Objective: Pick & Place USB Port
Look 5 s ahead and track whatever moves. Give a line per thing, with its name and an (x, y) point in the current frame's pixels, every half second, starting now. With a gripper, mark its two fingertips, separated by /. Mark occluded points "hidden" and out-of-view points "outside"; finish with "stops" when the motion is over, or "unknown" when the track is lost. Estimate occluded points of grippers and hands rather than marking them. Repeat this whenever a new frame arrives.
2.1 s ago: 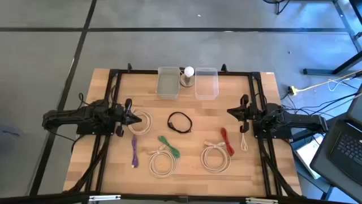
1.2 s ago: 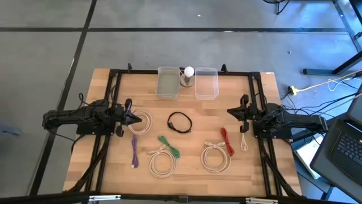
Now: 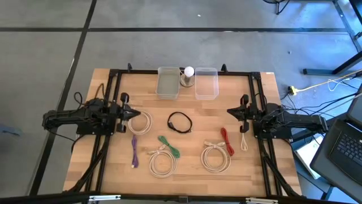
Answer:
small white USB cable: (244, 138) (244, 138) (244, 138) (244, 138) (244, 138) hidden hidden hidden hidden (239, 130) (232, 114)
robot's left gripper: (140, 112)/(140, 112) (137, 97)/(137, 97) (138, 99)/(138, 99) stops
robot's right gripper: (227, 111)/(227, 110) (231, 107)/(231, 106) (225, 122)/(224, 121) (227, 125)/(228, 125) (244, 127)/(245, 127) (243, 139)/(248, 137) (239, 140)/(244, 138) (234, 139)/(240, 138) (235, 138)/(240, 137) (236, 133)/(236, 133) (226, 107)/(226, 107)

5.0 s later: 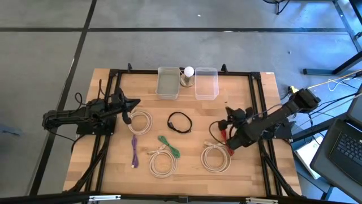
small white USB cable: (232, 114) (214, 100) (210, 85) (206, 70) (206, 76) (206, 83) (207, 84) (206, 84) (204, 87) stops
robot's right gripper: (226, 107)/(226, 107) (217, 103)/(217, 103) (208, 93)/(208, 93) (204, 74)/(204, 74) (205, 77)/(205, 77) (206, 82)/(206, 82) (206, 83)/(206, 83) (207, 80)/(207, 80) (205, 87)/(205, 87) (204, 87)/(205, 87) (203, 86)/(206, 84)

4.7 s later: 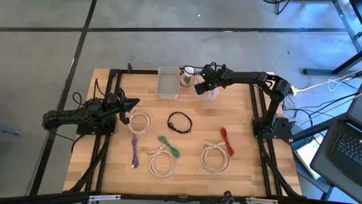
red USB cable: (227, 142) (227, 142) (227, 142) (227, 142) (227, 142) (227, 142) (228, 137) (220, 113) (213, 90) (206, 73) (206, 76)
robot's right gripper: (204, 87)/(205, 87) (204, 80)/(208, 78) (214, 108)/(216, 106) (226, 134)/(228, 132) (223, 141)/(228, 138) (224, 140)/(229, 137) (225, 134)/(226, 134) (217, 103)/(218, 102) (207, 64)/(208, 64) (204, 73)/(204, 73) (204, 76)/(205, 76)

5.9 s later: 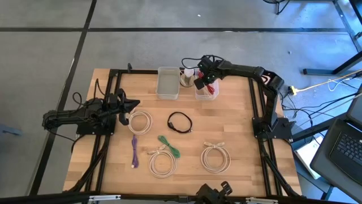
robot's left gripper: (140, 101)/(140, 101) (140, 101)/(140, 101) (140, 102)/(140, 102) (140, 102)/(140, 102) (140, 102)/(140, 102) (141, 103)/(141, 103) (139, 128)/(139, 129) (137, 136)/(137, 136) (135, 149)/(135, 149) (132, 144)/(135, 146) (129, 148)/(134, 151)
robot's right gripper: (204, 82)/(205, 82) (203, 82)/(204, 82) (204, 84)/(204, 84) (202, 85)/(206, 83) (203, 81)/(207, 79) (209, 88)/(212, 84) (213, 113)/(216, 107) (225, 103)/(229, 97) (226, 97)/(230, 92) stops

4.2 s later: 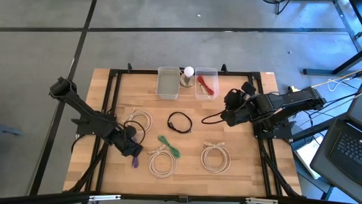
purple USB cable: (135, 151) (135, 151) (136, 151) (137, 151) (137, 151) (137, 151) (139, 150) (142, 145) (154, 127) (168, 106) (171, 103)
robot's left gripper: (132, 148)/(133, 148) (130, 144)/(135, 147) (131, 151)/(136, 153) (134, 148)/(139, 151) (140, 148)/(140, 153) (138, 146)/(136, 150) (138, 150)/(136, 154) (137, 145)/(137, 145) (166, 125)/(166, 125) (176, 104)/(176, 104) (177, 101)/(177, 101)
robot's right gripper: (226, 99)/(230, 94) (226, 99)/(230, 93) (227, 99)/(230, 93) (227, 99)/(230, 93) (226, 99)/(230, 94) (225, 100)/(230, 95) (225, 100)/(229, 95) (224, 100)/(229, 95) (219, 100)/(223, 95) (198, 111)/(200, 104) (184, 110)/(185, 103)

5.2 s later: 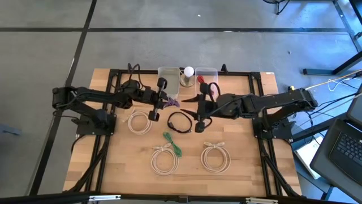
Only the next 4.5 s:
purple USB cable: (171, 103) (171, 103) (170, 103) (192, 85) (208, 68) (207, 72) (207, 78) (207, 80) (207, 83) (208, 84)
robot's left gripper: (176, 102)/(176, 103) (176, 102)/(176, 103) (177, 101)/(176, 103) (178, 95)/(177, 104) (178, 96)/(177, 104) (178, 99)/(177, 106) stops
robot's right gripper: (180, 108)/(181, 101) (173, 105)/(173, 98) (172, 99)/(172, 98) (203, 89)/(203, 88) (208, 65)/(209, 65) (205, 72)/(205, 72) (205, 77)/(206, 77) (207, 79)/(207, 79) (207, 84)/(207, 83) (205, 83)/(209, 81)

